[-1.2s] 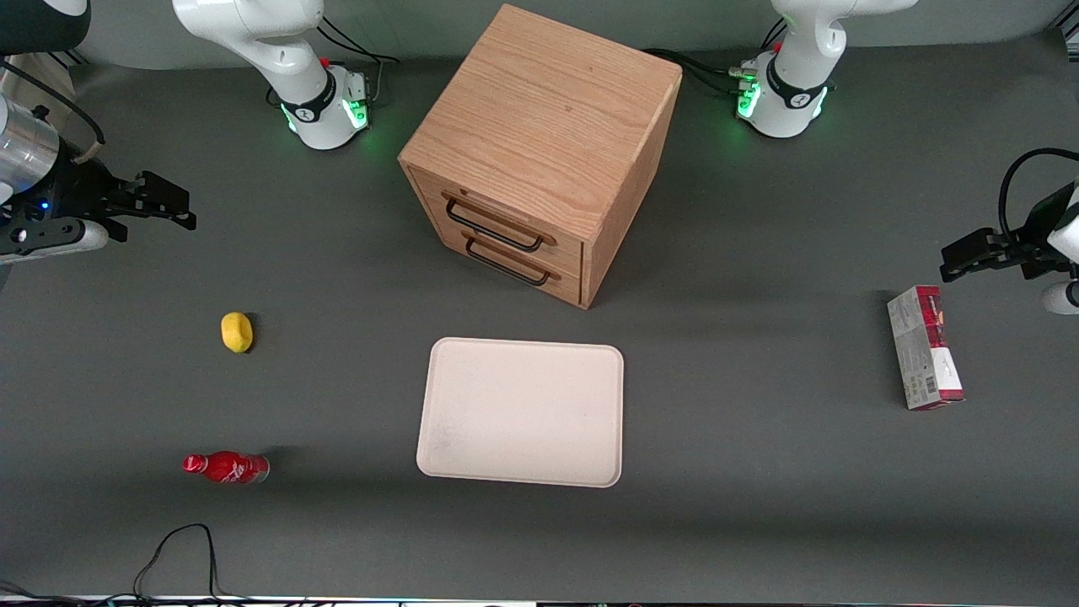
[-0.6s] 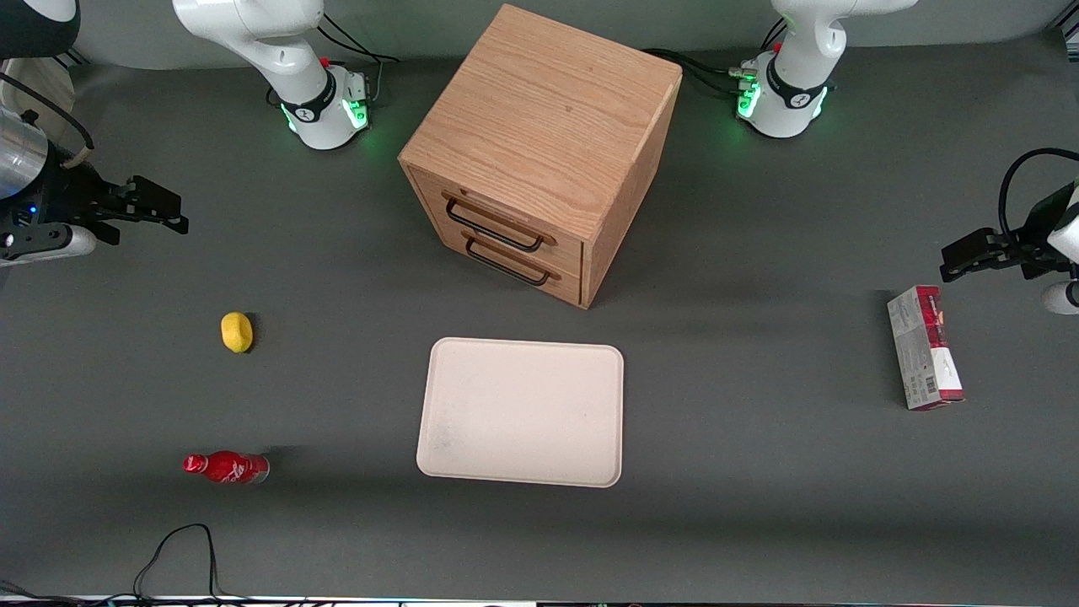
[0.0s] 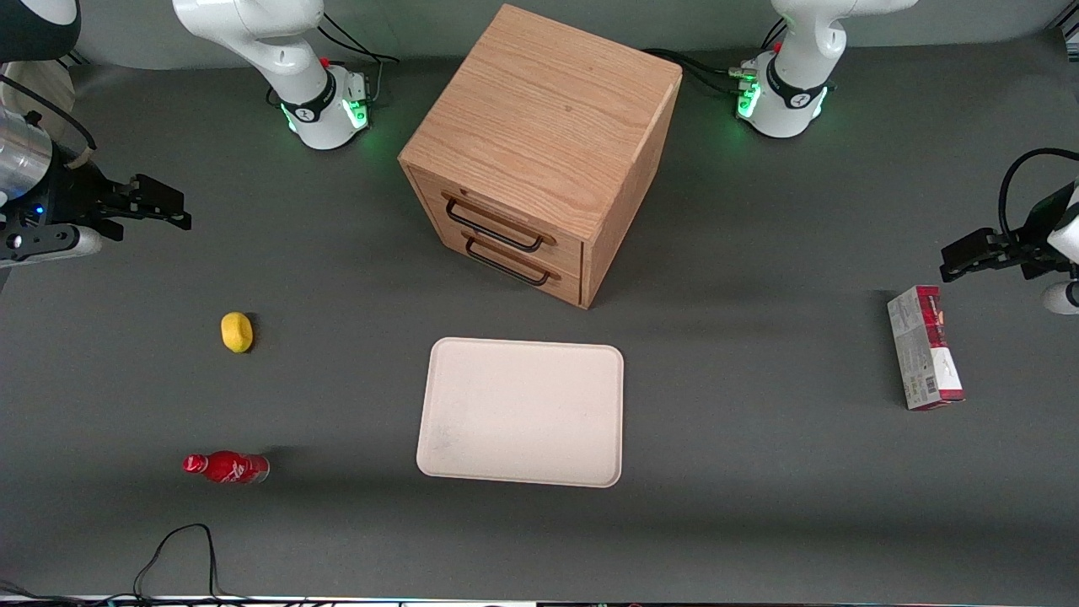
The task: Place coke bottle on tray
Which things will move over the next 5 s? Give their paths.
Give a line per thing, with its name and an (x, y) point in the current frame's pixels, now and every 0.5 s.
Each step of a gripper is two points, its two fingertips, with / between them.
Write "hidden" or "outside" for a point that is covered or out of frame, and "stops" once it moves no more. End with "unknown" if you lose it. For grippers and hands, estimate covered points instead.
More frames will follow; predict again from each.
red coke bottle: (228, 467) (228, 467) (228, 467) (228, 467) (228, 467) (228, 467) (228, 467) (228, 467) (228, 467) (219, 451) (183, 393)
gripper: (126, 235)/(188, 225) (120, 246)/(183, 236) (57, 346)/(119, 342) (65, 399)/(125, 394) (103, 413)/(160, 406) (154, 452)/(206, 446) (178, 470)/(229, 463) (181, 470)/(227, 464) (198, 469)/(215, 467) (195, 457)/(212, 456) (121, 384)/(141, 383)

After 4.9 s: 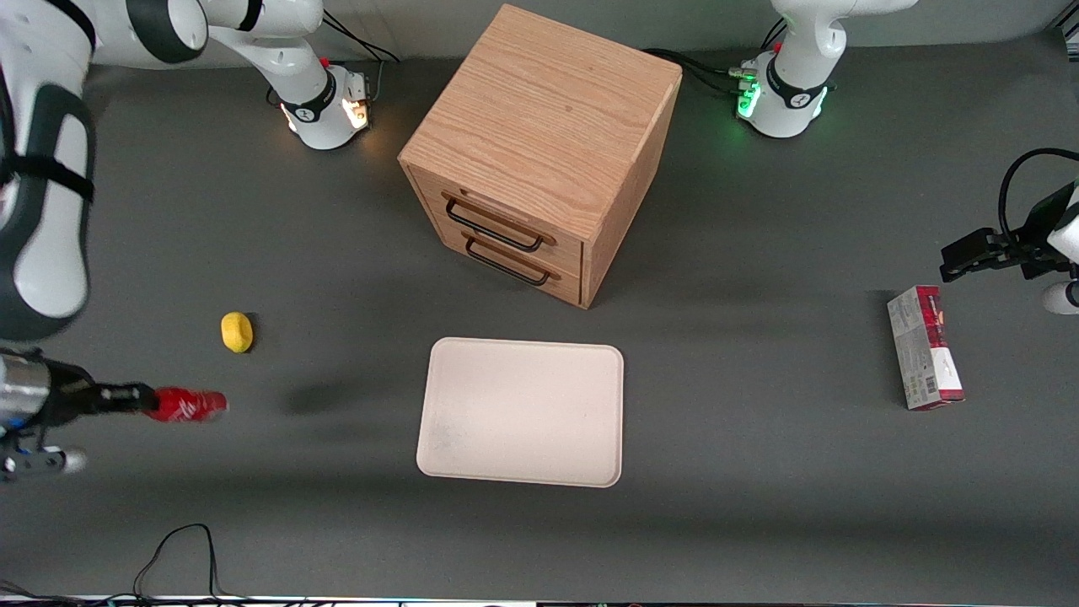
red coke bottle: (182, 405) (185, 343) (194, 289) (305, 354) (407, 415) (432, 429) stops
gripper: (138, 407)/(158, 405) (107, 294)/(129, 292) (151, 278)/(171, 276) (270, 349)/(291, 351) (385, 413)/(402, 417) (408, 424)/(425, 429) (411, 431)/(427, 435) (391, 431)/(435, 441) (386, 428)/(436, 440) (370, 422)/(421, 435) (258, 384)/(316, 384)

